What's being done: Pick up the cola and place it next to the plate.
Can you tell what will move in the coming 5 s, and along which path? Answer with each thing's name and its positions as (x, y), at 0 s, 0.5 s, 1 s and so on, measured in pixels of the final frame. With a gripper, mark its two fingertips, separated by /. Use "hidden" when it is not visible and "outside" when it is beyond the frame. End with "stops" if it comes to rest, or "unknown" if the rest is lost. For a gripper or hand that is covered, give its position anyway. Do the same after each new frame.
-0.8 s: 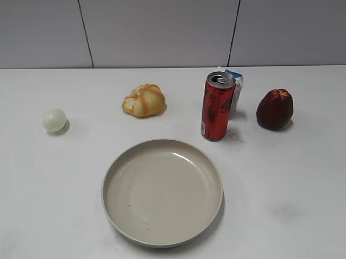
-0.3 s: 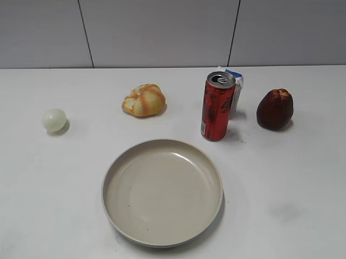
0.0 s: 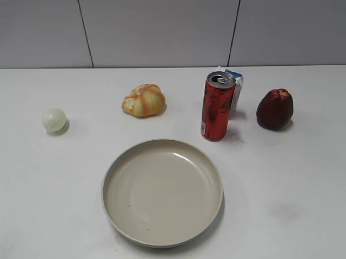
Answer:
red cola can: (218, 106) (218, 106) (218, 106) (218, 106) (218, 106) (218, 106) (218, 106) (218, 106) (218, 106) (220, 90) (246, 76)
robot's right gripper: outside outside (343, 59)/outside (287, 24)/(319, 33) (208, 56)/(238, 60) (208, 70)/(240, 70) (209, 70)/(244, 69) (207, 78)/(240, 77) (205, 88)/(236, 87) (206, 81)/(233, 81) (234, 55)/(265, 51)

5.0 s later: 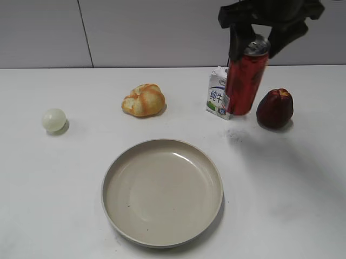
red cola can: (246, 76) (285, 158) (262, 153) (256, 161) (253, 167) stops
robot's right gripper: (234, 55)/(265, 51) (279, 132)/(315, 130) (256, 125)/(289, 124) (251, 143)/(283, 139) (245, 146)/(279, 142) (237, 118)/(272, 115) (265, 45)/(302, 39) (324, 30)/outside outside outside outside

